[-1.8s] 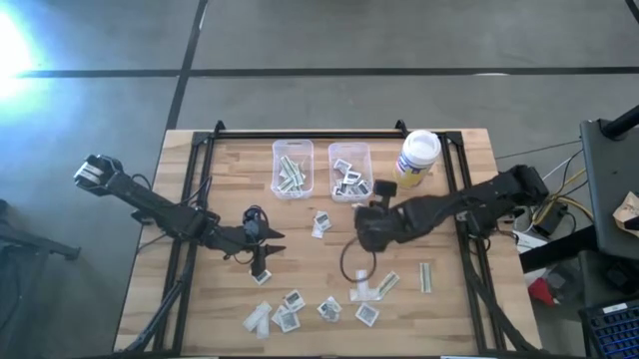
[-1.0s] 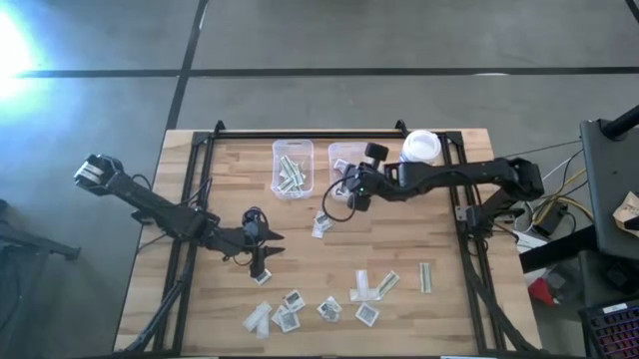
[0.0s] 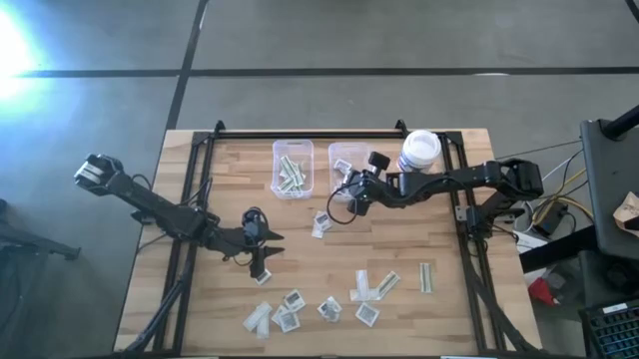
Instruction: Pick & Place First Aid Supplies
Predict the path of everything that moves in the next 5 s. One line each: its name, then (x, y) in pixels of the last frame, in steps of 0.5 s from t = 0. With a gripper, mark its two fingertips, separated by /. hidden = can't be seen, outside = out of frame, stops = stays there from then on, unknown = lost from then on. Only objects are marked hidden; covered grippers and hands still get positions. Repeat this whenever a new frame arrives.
robot's left gripper: (283, 238)/(284, 248) (283, 239)/(284, 248) (282, 244)/(283, 254) (270, 241)/(271, 252) (259, 268)/(260, 278) (252, 301)/(253, 311) (249, 319)/(250, 331) (248, 322)/(249, 334) (245, 317)/(245, 328) stops
robot's right gripper: (355, 177)/(355, 177) (348, 174)/(351, 169) (356, 192)/(359, 185) (362, 227)/(364, 221) (368, 248)/(369, 244) (365, 248)/(367, 243) (363, 249)/(365, 244) stops

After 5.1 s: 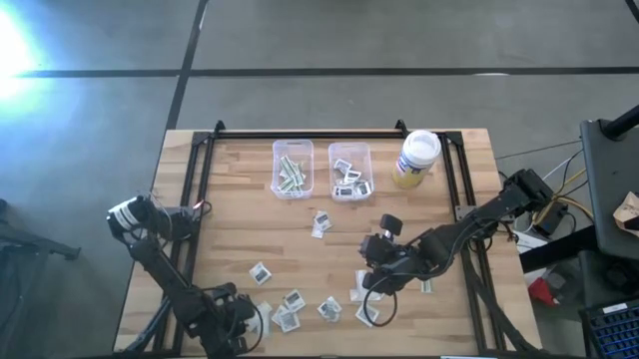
long white wrapped bandage: (257, 316) (256, 316) (251, 301) (254, 291) (257, 280) (267, 239) (273, 195) (283, 168) (290, 166) (291, 171) (292, 175)
robot's left gripper: (246, 318)/(248, 326) (245, 315)/(246, 323) (237, 299)/(238, 303) (235, 295)/(235, 296) (244, 290)/(244, 290) (259, 245)/(259, 245) (265, 195)/(265, 195) (273, 166)/(273, 166) (283, 171)/(283, 171) (285, 172)/(286, 172) (284, 164)/(289, 169)

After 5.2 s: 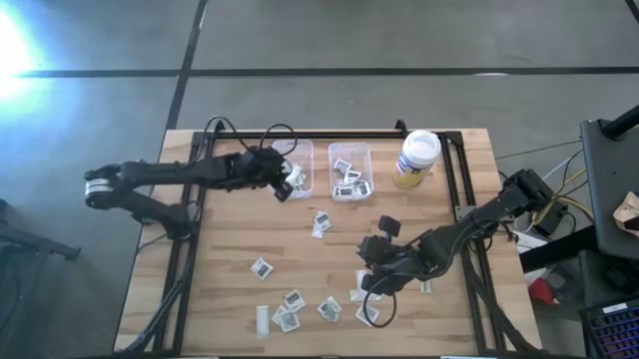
robot's left gripper: (284, 168)/(288, 173) (284, 212)/(286, 217) (275, 242)/(277, 247) (274, 245)/(276, 250) (273, 223)/(275, 228) stops
robot's right gripper: (358, 252)/(359, 248) (350, 255)/(352, 251) (344, 244)/(348, 237) (336, 229)/(342, 224) (330, 225)/(335, 221) (329, 225)/(335, 221) (330, 225)/(335, 220) (328, 222)/(333, 218) (328, 223)/(331, 221) (333, 224)/(333, 224) (336, 212)/(336, 212)

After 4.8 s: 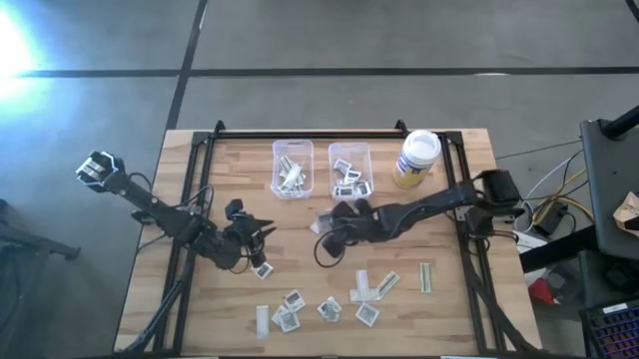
square wipe packet: (326, 221) (333, 209) (340, 196) (347, 186) stops
robot's left gripper: (273, 221)/(275, 226) (273, 221)/(275, 226) (273, 221)/(275, 226) (273, 221)/(275, 226) (273, 222)/(276, 228) (274, 230)/(279, 242) (264, 255)/(268, 265) (254, 249)/(261, 257) stops
robot's right gripper: (332, 224)/(332, 224) (351, 185)/(351, 185) (355, 183)/(355, 183) (355, 185)/(356, 185) (354, 185)/(358, 182) (357, 196)/(362, 191) (359, 240)/(362, 235) (357, 250)/(359, 245) stops

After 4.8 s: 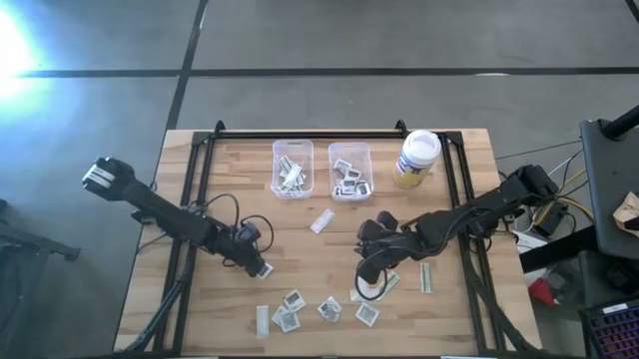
square wipe packet: (262, 268) (262, 270) (263, 270) (264, 269) (268, 270) (273, 271) (273, 271) (273, 271) (274, 271) (276, 268) (278, 266)
robot's left gripper: (255, 253)/(262, 260) (254, 259)/(259, 266) (256, 260)/(260, 266) (258, 260)/(258, 260) (263, 261)/(263, 261) (266, 262)/(266, 262) (270, 266)/(271, 268) (266, 261)/(271, 267) (267, 261)/(270, 264) (270, 261)/(270, 261) (276, 255)/(276, 255)

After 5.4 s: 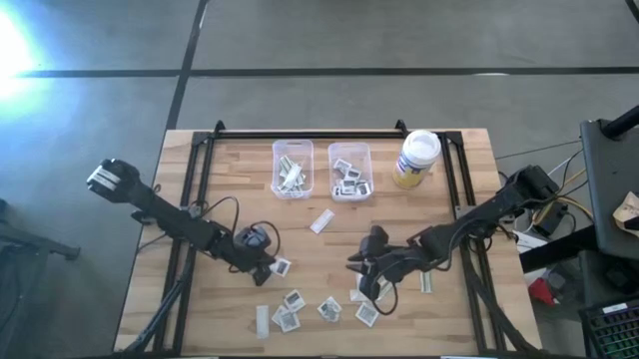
square wipe packet: (280, 266) (280, 266) (280, 266) (281, 266) (280, 266) (279, 266) (280, 268) (289, 265) (304, 251) (309, 246) (309, 245)
robot's left gripper: (275, 261)/(275, 261) (272, 254)/(275, 262) (274, 251)/(278, 260) (277, 251)/(281, 260) (274, 256)/(278, 265) (275, 259)/(276, 262) (276, 263)/(276, 263) (286, 258)/(286, 258) (299, 241)/(299, 241) (302, 236)/(302, 236) (302, 236)/(302, 236)
robot's right gripper: (347, 266)/(349, 260) (347, 268)/(349, 260) (347, 268)/(349, 260) (347, 267)/(349, 261) (347, 267)/(349, 260) (347, 267)/(349, 261) (347, 267)/(349, 261) (347, 268)/(349, 262) (340, 259)/(343, 248) (324, 258)/(327, 244) (311, 250)/(316, 237)

